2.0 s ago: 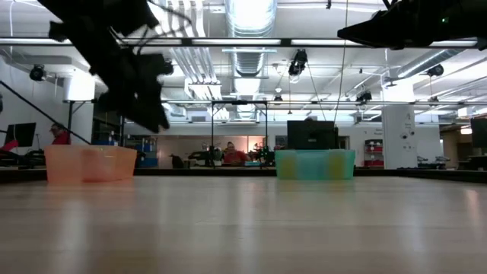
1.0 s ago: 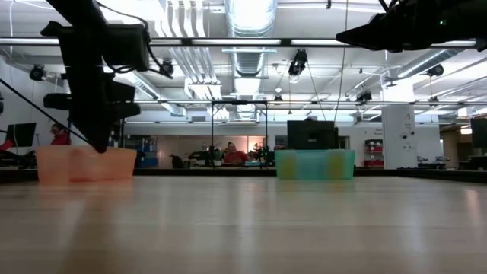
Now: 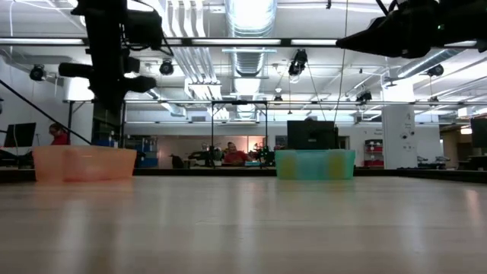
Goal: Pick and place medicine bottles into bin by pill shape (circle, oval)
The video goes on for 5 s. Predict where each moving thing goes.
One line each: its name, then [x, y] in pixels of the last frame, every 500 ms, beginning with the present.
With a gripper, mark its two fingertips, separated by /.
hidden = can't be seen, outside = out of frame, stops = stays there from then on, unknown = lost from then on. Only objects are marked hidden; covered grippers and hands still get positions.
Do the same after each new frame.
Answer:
robot's left gripper: [115, 114]/[115, 114] [96, 125]/[96, 125] [83, 147]/[84, 147] [83, 152]/[86, 153] [79, 157]/[92, 158] [79, 159]/[93, 160] [79, 159]/[93, 160] [79, 159]/[93, 160] [76, 165]/[90, 167] [75, 168]/[87, 170] [79, 168]/[85, 168]
robot's right gripper: [340, 45]/[336, 45] [338, 64]/[335, 62] [344, 76]/[341, 73] [348, 84]/[346, 80] [354, 91]/[352, 86] [357, 84]/[356, 80] stops

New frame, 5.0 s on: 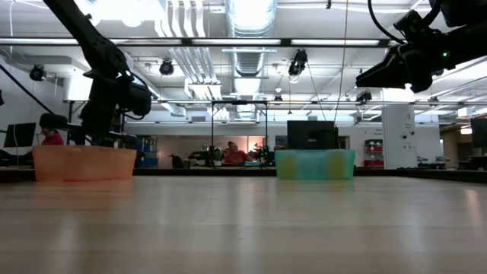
pink medicine bottle: [90, 171] [88, 171] [85, 171] [83, 171] [82, 170] [81, 169] [86, 158] [108, 130] [169, 94] [230, 58] [269, 41]
robot's left gripper: [79, 168]/[85, 168] [78, 159]/[84, 160] [70, 163]/[87, 166] [67, 169]/[86, 173] [71, 170]/[82, 172] [74, 167]/[80, 168] [79, 153]/[84, 155] [106, 129]/[111, 129] [201, 58]/[204, 56] [259, 34]/[261, 32] [267, 36]/[268, 34]
robot's right gripper: [357, 84]/[356, 80] [357, 84]/[356, 80] [357, 84]/[356, 80] [357, 84]/[356, 80] [357, 84]/[356, 80] [357, 84]/[356, 81] [356, 81]/[355, 78] [355, 78]/[355, 75] [346, 52]/[344, 57] [323, 59]/[323, 63] [305, 57]/[306, 60]

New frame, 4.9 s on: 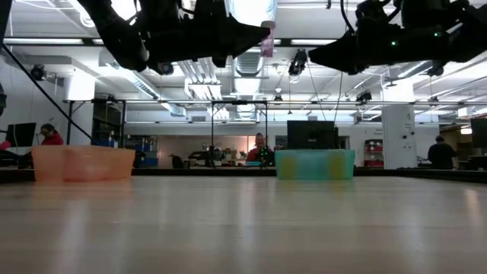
pink medicine bottle: [268, 40] [272, 48] [277, 55] [277, 47] [279, 48] [280, 49] [281, 49] [280, 52] [284, 75] [289, 90] [294, 105]
robot's left gripper: [267, 35]/[268, 33] [273, 48]/[274, 45] [277, 53]/[278, 50] [276, 45]/[277, 42] [279, 44]/[281, 42] [279, 46]/[281, 43] [280, 46]/[281, 43] [279, 49]/[280, 46] [275, 75]/[279, 68] [273, 71]/[276, 64] [274, 70]/[278, 63]
robot's right gripper: [309, 56]/[310, 60] [295, 73]/[295, 76] [295, 77]/[295, 82] [292, 64]/[291, 71] [283, 59]/[281, 65] [275, 59]/[274, 64] [275, 60]/[274, 62] [275, 62]/[274, 64] [280, 86]/[280, 87] [296, 117]/[295, 118] [296, 116]/[295, 117]

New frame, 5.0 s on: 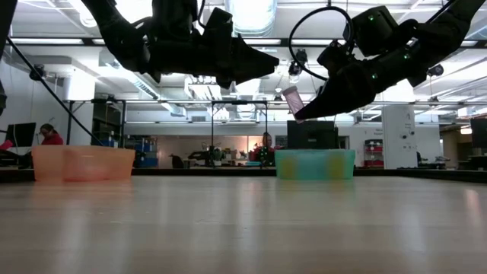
pink medicine bottle: [294, 105] [294, 105] [294, 105] [294, 105] [283, 107] [270, 108] [264, 103] [258, 99] [253, 88] [248, 68] [247, 79]
robot's left gripper: [274, 70]/[278, 63] [284, 83]/[289, 76] [296, 95]/[302, 89] [297, 94]/[300, 91] [297, 95]/[299, 92] [260, 96]/[264, 94] [257, 94]/[261, 92] [256, 92]/[260, 90] [257, 88]/[261, 86] [249, 62]/[252, 59] [248, 73]/[252, 70]
robot's right gripper: [296, 116]/[295, 117] [296, 116]/[295, 117] [296, 116]/[295, 117] [296, 116]/[295, 117] [297, 113]/[295, 115] [305, 96]/[303, 100] [307, 117]/[304, 118] [309, 102]/[305, 103] [329, 76]/[324, 78] [334, 71]/[328, 74] [333, 73]/[328, 76]

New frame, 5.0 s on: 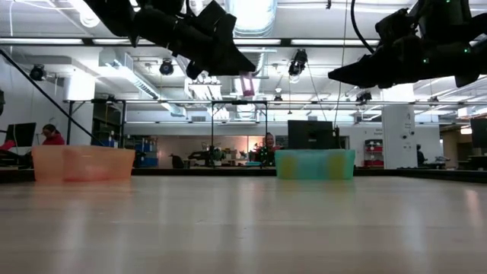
pink medicine bottle: [247, 79] [201, 81] [159, 90] [116, 100] [94, 118] [76, 134] [73, 140] [75, 160] stops
robot's left gripper: [248, 73]/[252, 70] [210, 74]/[215, 72] [157, 79]/[162, 79] [123, 92]/[129, 93] [91, 116]/[99, 117] [71, 128]/[80, 129] [70, 131]/[79, 132] [71, 150]/[81, 151] stops

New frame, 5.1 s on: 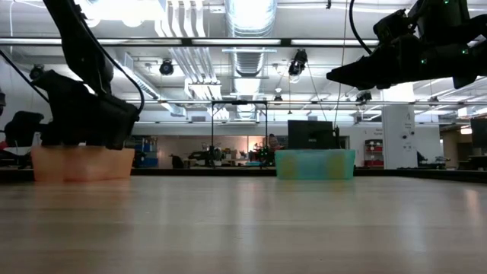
robot's left gripper: [69, 152]/[83, 153] [64, 149]/[88, 153] [84, 132]/[107, 135] [123, 106]/[141, 107] [164, 69]/[174, 66] [179, 30]/[178, 26] [150, 33]/[150, 33] [133, 40]/[133, 40] [126, 39]/[126, 39] [130, 47]/[130, 47] [133, 55]/[133, 55]
robot's right gripper: [331, 74]/[326, 76] [331, 73]/[326, 76] [331, 73]/[326, 76] [317, 41]/[313, 51] [330, 25]/[322, 33] [353, 27]/[346, 30] [375, 36]/[369, 39] [377, 46]/[372, 50] [376, 69]/[370, 72] [375, 87]/[369, 91] [375, 87]/[369, 91]

